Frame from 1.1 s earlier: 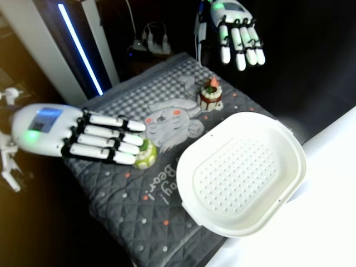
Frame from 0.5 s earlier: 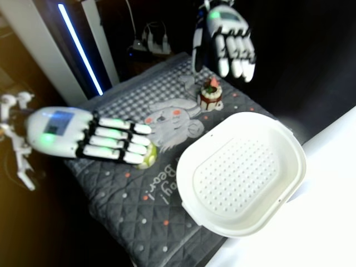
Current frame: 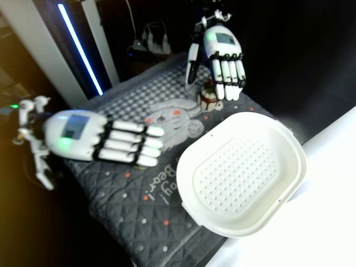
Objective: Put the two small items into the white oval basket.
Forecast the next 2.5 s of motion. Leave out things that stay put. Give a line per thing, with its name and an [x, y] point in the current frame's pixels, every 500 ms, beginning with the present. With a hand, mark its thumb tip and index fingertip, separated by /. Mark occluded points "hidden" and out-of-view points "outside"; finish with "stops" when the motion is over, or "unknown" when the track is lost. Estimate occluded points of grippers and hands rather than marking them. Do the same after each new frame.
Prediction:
green toy cake: [143, 154] [143, 154] hidden hidden hidden [246, 206]
strawberry chocolate toy cake: [210, 96] [210, 94] [209, 87] [219, 87] [246, 106] [259, 136]
left robot hand: [135, 136]/[163, 132] [139, 142]/[165, 141] [130, 148]/[150, 148] [144, 151]/[162, 152] [196, 153]/[213, 154] [216, 148]/[246, 145]
right robot hand: [190, 83]/[220, 98] [196, 92]/[221, 104] [196, 93]/[214, 99] [207, 99]/[226, 105] [230, 121]/[258, 128] [220, 124]/[280, 148]

